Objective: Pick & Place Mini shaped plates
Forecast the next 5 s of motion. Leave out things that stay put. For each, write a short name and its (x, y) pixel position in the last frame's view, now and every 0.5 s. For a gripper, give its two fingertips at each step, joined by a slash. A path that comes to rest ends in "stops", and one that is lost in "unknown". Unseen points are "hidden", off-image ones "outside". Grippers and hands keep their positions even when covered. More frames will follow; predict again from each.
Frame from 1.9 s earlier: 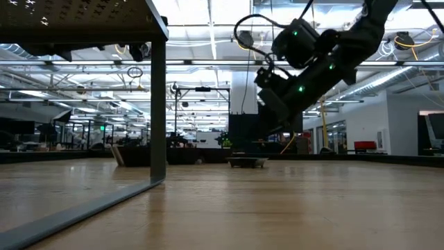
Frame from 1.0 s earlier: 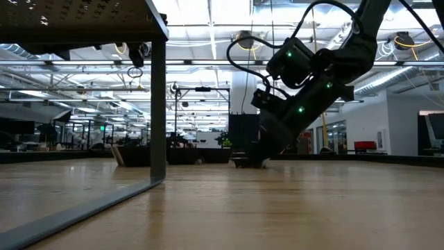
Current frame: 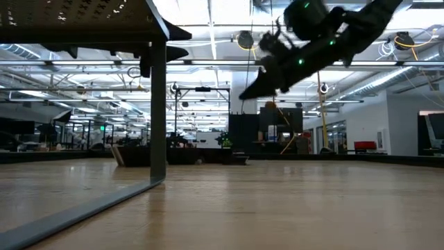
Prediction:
small dark square plate: (234, 160) (234, 160) (234, 160) (252, 160) (261, 161) (264, 161) (256, 146) (242, 120) (237, 77) (236, 40) (240, 32)
robot's left gripper: (192, 55)/(194, 40) (193, 58)/(196, 45) (194, 59)/(196, 46) (194, 60)/(196, 47) (194, 61)/(196, 48) (194, 62)/(196, 50) (194, 62)/(196, 50) (194, 61)/(196, 51) (199, 54)/(203, 36) (221, 56)/(230, 42) (225, 43)/(228, 36)
robot's right gripper: (243, 97)/(244, 97) (235, 136)/(238, 135) (237, 147)/(238, 147) (258, 158)/(258, 158) (276, 140)/(278, 140) (274, 150)/(283, 153) (273, 160)/(278, 162) (259, 149)/(259, 149) (245, 63)/(245, 63) (244, 32)/(244, 31) (242, 23)/(242, 23)

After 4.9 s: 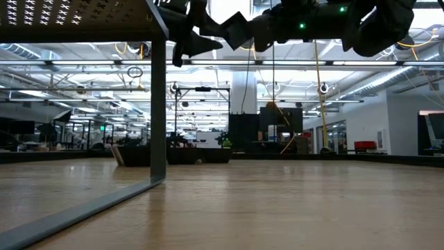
small dark square plate: (236, 31) (255, 37) (270, 43) (270, 42) (270, 42) (270, 42) (270, 42) (270, 42) (270, 42) hidden hidden
robot's left gripper: (224, 46)/(229, 36) (225, 31)/(225, 30) outside outside outside outside outside outside outside outside outside
robot's right gripper: (243, 25)/(243, 25) (243, 32)/(246, 30) (254, 46)/(264, 39) (254, 46)/(265, 42) (254, 47)/(264, 41) (254, 47)/(264, 41) (254, 46)/(264, 41) (253, 46)/(264, 41) (253, 46)/(265, 41) (227, 41)/(231, 42) outside/(194, 1)

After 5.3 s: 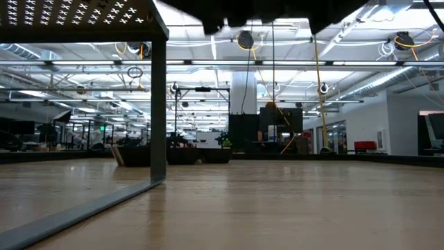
dark fluted mini plate: (135, 156) (135, 156) (135, 156) (135, 156) (135, 156) (135, 156) (135, 156) (135, 156) (134, 146) (133, 133) (132, 121)
robot's left gripper: outside outside outside (152, 67)/(162, 58) (152, 72)/(162, 62) (153, 71)/(163, 61) (156, 83)/(165, 71) (145, 126)/(155, 122) (138, 147)/(146, 148) (135, 163)/(139, 164) (140, 137)/(140, 137)
robot's right gripper: (168, 4)/(167, 5) outside (208, 42)/(208, 42) (270, 60)/(271, 60) (300, 52)/(302, 52) (311, 82)/(312, 83) (324, 78)/(324, 78) stops

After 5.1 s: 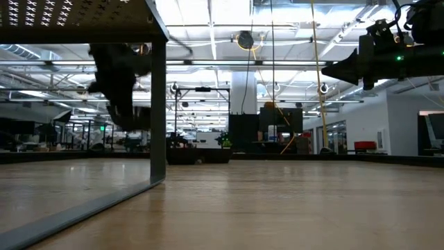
robot's left gripper: (138, 125)/(138, 125) (128, 16)/(128, 15) outside outside outside outside (53, 14)/outside (147, 65)/(160, 56) (153, 108)/(168, 105) (161, 132)/(176, 131) (160, 142)/(176, 140)

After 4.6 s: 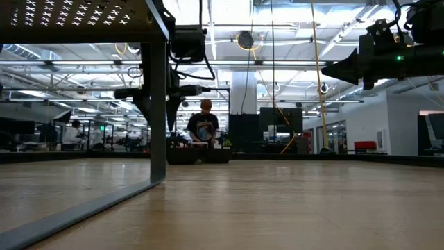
dark scalloped mini plate: (182, 156) (182, 156) (182, 156) (182, 156) (184, 156) (187, 131) (190, 88) (194, 46) hidden hidden hidden
robot's left gripper: (161, 134)/(176, 133) (160, 145)/(175, 143) (163, 160)/(179, 156) (165, 160)/(181, 157) (173, 158)/(188, 154) (168, 159)/(184, 155) (178, 157)/(178, 157) (190, 103)/(190, 103) outside outside outside

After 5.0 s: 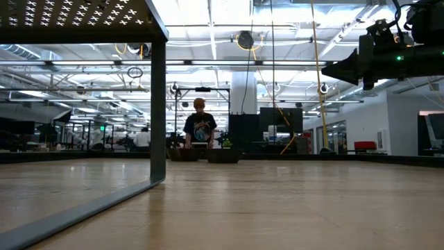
robot's left gripper: outside outside outside (82, 0)/outside (153, 32)/(160, 14) (186, 98)/(197, 91) (180, 119)/(191, 116) (196, 91)/(202, 85) (152, 46)/(154, 40) (140, 58)/(140, 52) (128, 37)/(129, 32)
robot's right gripper: (324, 78)/(324, 78) (324, 78)/(324, 78) (324, 78)/(324, 78) (324, 78)/(324, 78) (324, 78)/(324, 78) (324, 78)/(324, 78) (324, 78)/(324, 78) (324, 78)/(324, 78) (324, 78)/(324, 78) (324, 67)/(324, 67) (316, 34)/(316, 36)

